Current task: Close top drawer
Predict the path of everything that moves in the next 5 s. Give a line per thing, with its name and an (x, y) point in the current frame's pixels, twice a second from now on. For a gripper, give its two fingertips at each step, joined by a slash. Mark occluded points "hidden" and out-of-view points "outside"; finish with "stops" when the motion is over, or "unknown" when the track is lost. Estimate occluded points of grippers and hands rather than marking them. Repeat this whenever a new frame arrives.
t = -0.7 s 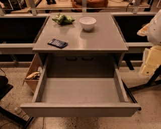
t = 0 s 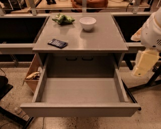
grey top drawer: (80, 85) (80, 85) (80, 85) (80, 85) (80, 84) (80, 83) (80, 79) (80, 77) (80, 77) (80, 75) (80, 73)
robot gripper with yellow fingers: (131, 39)/(135, 75) (124, 70)/(126, 89) (117, 102)/(117, 104) (111, 116)/(111, 119) (108, 117)/(108, 120) (106, 113)/(106, 115) (104, 108)/(104, 111) (103, 106)/(103, 109) (102, 106)/(102, 108) (100, 99)/(100, 102) (101, 96)/(100, 99)

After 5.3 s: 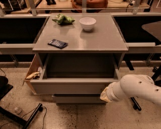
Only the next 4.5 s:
grey top drawer: (80, 69) (80, 66) (80, 62) (80, 60) (80, 58) (80, 57) stops
robot gripper with yellow fingers: (101, 95)/(101, 98) (101, 89)/(101, 91) (102, 83)/(101, 86) (101, 79)/(100, 81) (101, 76)/(100, 78) (101, 74)/(101, 76) (101, 73)/(101, 76) (101, 71)/(101, 81) (101, 70)/(102, 85) (101, 72)/(101, 81)

